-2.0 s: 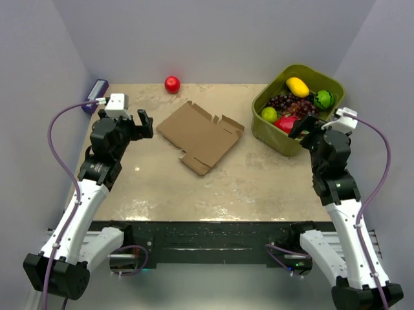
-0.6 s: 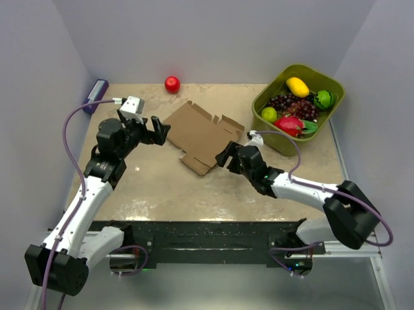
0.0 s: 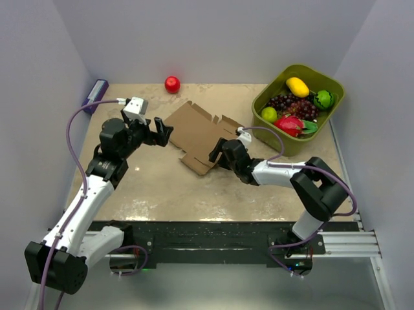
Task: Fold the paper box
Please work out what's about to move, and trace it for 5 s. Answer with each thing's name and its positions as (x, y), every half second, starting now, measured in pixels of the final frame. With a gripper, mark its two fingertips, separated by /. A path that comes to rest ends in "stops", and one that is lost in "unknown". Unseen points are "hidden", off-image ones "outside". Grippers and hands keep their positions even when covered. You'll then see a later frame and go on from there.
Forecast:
brown cardboard box: (201, 137) (197, 138) (183, 140) (182, 136) (189, 155) (192, 164) (193, 171) (196, 165) (196, 155) (201, 155) (205, 156)
robot's left gripper: (151, 120)/(172, 127) (151, 120)/(172, 127) (154, 121)/(175, 128) (160, 94)/(180, 107) (160, 106)/(179, 124) (164, 110)/(182, 127) (172, 119)/(179, 125) (175, 122)/(175, 122) (164, 122)/(164, 122) (169, 122)/(169, 122) (175, 123)/(175, 123)
robot's right gripper: (210, 154)/(225, 160) (217, 155)/(222, 157) (217, 145)/(217, 145) (212, 129)/(212, 129) (217, 141)/(217, 141) (219, 147)/(219, 147) (219, 152)/(219, 152) (214, 151)/(228, 140) (212, 128)/(233, 126) (198, 120)/(209, 130) (216, 111)/(219, 126)

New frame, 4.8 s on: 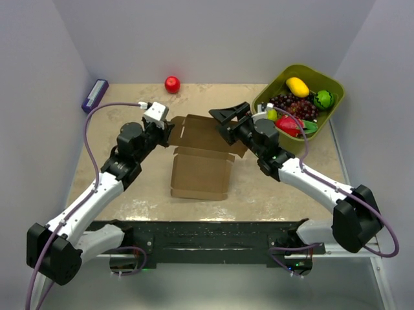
brown cardboard box: (204, 156) (206, 157) (210, 159) (219, 160) (226, 163) (229, 167) (229, 167) (229, 167) (229, 168) (226, 171) (230, 172)
robot's left gripper: (173, 123)/(173, 123) (181, 125)/(181, 125) (183, 129)/(183, 129) (185, 131)/(185, 131) (185, 130)/(199, 141) (187, 143)/(201, 152) (192, 146)/(201, 150) (195, 146)/(199, 148) (195, 147)/(196, 147) (189, 150)/(190, 151) (180, 155)/(184, 157)
robot's right gripper: (211, 111)/(216, 126) (220, 115)/(222, 130) (225, 120)/(225, 127) (225, 129)/(225, 129) (224, 138)/(224, 138) (227, 138)/(227, 138) (227, 138)/(227, 138) (227, 138)/(227, 138) (227, 138)/(227, 138) (223, 140)/(223, 140) (228, 140)/(228, 140)

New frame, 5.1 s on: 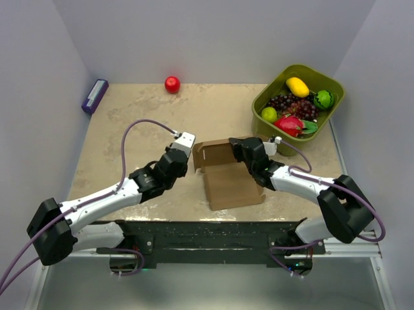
robot's left gripper: (178, 156)/(183, 158) (183, 155)/(193, 160) (191, 139)/(200, 143) (193, 139)/(200, 144) (198, 137)/(204, 142) (199, 137)/(206, 143) (198, 138)/(206, 149) (200, 142)/(207, 154) (203, 143)/(208, 153) (206, 142)/(209, 148) (208, 143)/(210, 146)

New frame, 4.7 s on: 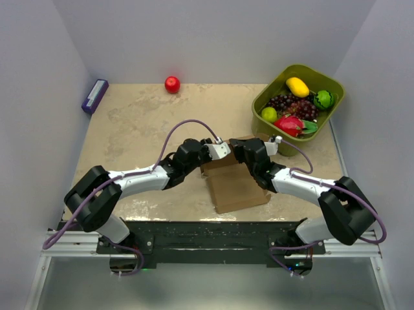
robot's left gripper: (207, 143)/(209, 148) (208, 143)/(210, 146) (207, 138)/(216, 152) (192, 141)/(211, 156) (181, 152)/(198, 161) (193, 158)/(193, 158) (193, 155)/(193, 155) stops
robot's right gripper: (231, 140)/(231, 140) (232, 139)/(232, 139) (230, 140)/(230, 140) (230, 141)/(230, 141) (230, 141)/(230, 141) (231, 139)/(232, 142) (236, 139)/(247, 147) (208, 166)/(221, 165) (200, 170)/(209, 169) (197, 168)/(203, 168) (203, 166)/(206, 166)

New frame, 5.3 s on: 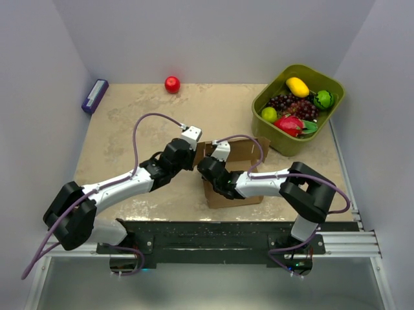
robot's right gripper: (205, 165)/(207, 165) (212, 165)/(213, 165) (213, 166)/(220, 167) (214, 167)/(223, 167) (208, 185)/(210, 185) (207, 189)/(208, 188) (202, 189)/(203, 188) (201, 176)/(217, 176) (224, 146)/(237, 152) (221, 137)/(230, 146) (224, 141)/(232, 149)

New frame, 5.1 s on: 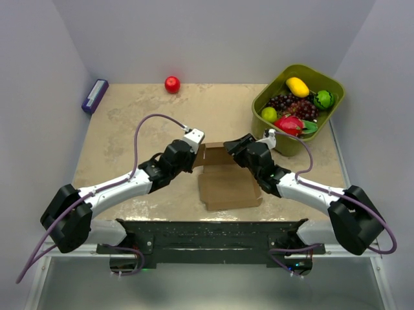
brown cardboard box: (230, 174) (234, 176) (243, 178) (244, 177) (245, 177) (247, 178) (250, 180) (253, 181) (257, 181) (262, 180) (265, 180)
robot's left gripper: (193, 157)/(193, 157) (194, 158)/(195, 159) (185, 155)/(199, 162) (184, 162)/(198, 168) (201, 165)/(210, 173) (211, 169)/(218, 175) (217, 172)/(222, 177) (220, 175)/(224, 179) (227, 174)/(229, 176) (233, 171)/(235, 173) (236, 169)/(238, 170)
robot's right gripper: (226, 143)/(232, 150) (230, 145)/(232, 147) (233, 147)/(233, 147) (234, 148)/(234, 148) (235, 149)/(235, 149) (236, 150)/(236, 150) (240, 154)/(240, 154) (244, 158)/(244, 158) (248, 158)/(248, 158) (252, 157)/(252, 157) (254, 157)/(254, 157)

